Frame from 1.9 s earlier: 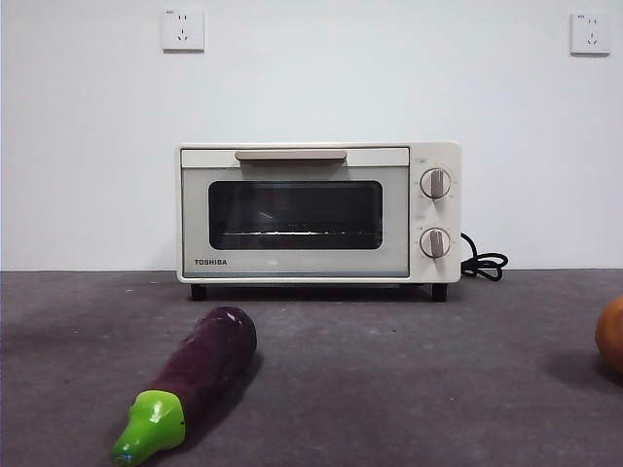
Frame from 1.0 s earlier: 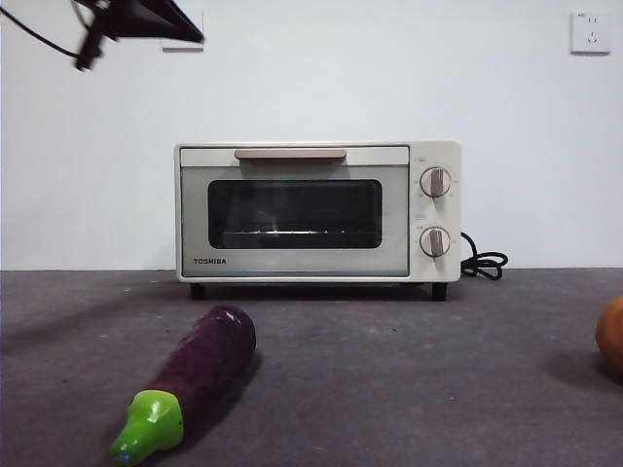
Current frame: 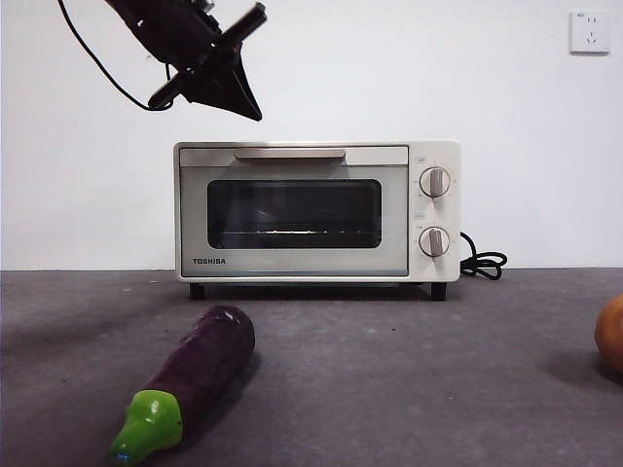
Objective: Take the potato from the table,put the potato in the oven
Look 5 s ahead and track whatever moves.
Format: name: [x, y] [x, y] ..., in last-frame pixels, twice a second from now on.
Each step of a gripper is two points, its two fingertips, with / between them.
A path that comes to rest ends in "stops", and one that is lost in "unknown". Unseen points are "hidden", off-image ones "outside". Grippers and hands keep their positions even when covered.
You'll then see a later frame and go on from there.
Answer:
oven door with glass window: [295, 212] [295, 212] [295, 212] [295, 212] [293, 212] [291, 222] [289, 230] [289, 240] [287, 271] [286, 283] [286, 283]
left gripper: [258, 121]/[262, 119] [261, 132]/[265, 129] [262, 139]/[266, 137] [267, 151]/[271, 149] [261, 157]/[265, 154] [248, 185]/[253, 182] [242, 208]/[248, 206] [237, 213]/[242, 211] [232, 177]/[239, 175] outside outside

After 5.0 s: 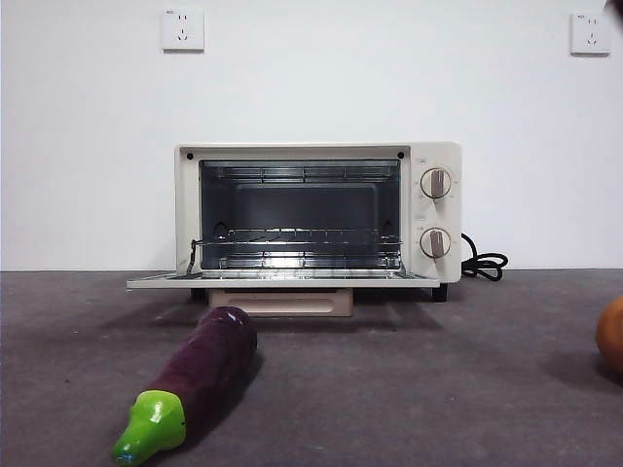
orange-brown potato: [621, 337] [621, 337] [620, 336] [504, 187] [357, 119] [302, 160] [300, 200] [300, 209] [290, 215] stops
right gripper: outside [567, 301]/[621, 304] [583, 331]/[621, 333] [464, 172]/[534, 209] [323, 100]/[384, 142] [274, 145]/[326, 179] [273, 189]/[322, 214] [274, 201]/[321, 224] [272, 202]/[336, 230] [298, 130]/[389, 150] outside

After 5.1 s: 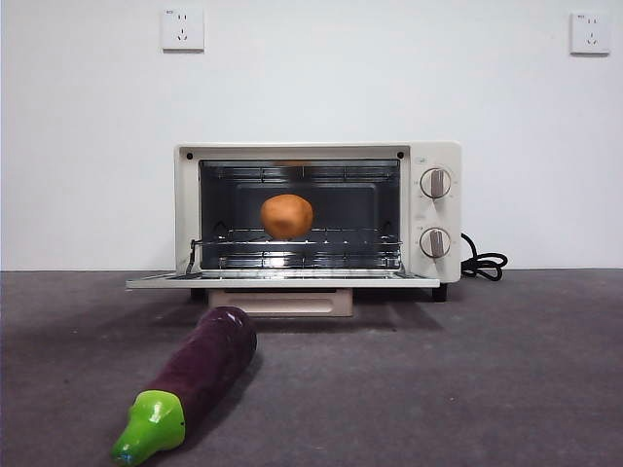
orange-brown potato: [287, 217] [287, 217] [287, 217] [287, 217] [288, 214] [289, 208] [289, 205] [290, 202] [291, 203] [291, 206] [292, 212]
oven door with glass window: [286, 283] [286, 283] [286, 283] [286, 282] [288, 273] [290, 248] [291, 235] [294, 216] stops
left gripper: outside [104, 207]/[111, 204] [108, 287]/[115, 284] [120, 315]/[125, 312] [136, 300]/[141, 297] [155, 273]/[159, 270] [165, 246]/[169, 243] [187, 195]/[191, 192] [190, 182]/[193, 179] [195, 172]/[198, 169] [201, 158]/[203, 155]

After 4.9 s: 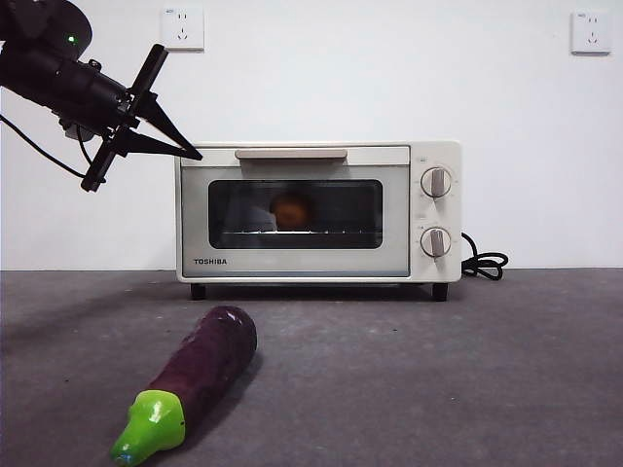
left gripper: [200, 160]/[202, 157] [207, 140]/[210, 137] [182, 15]/[185, 12] outside outside outside outside outside outside outside outside

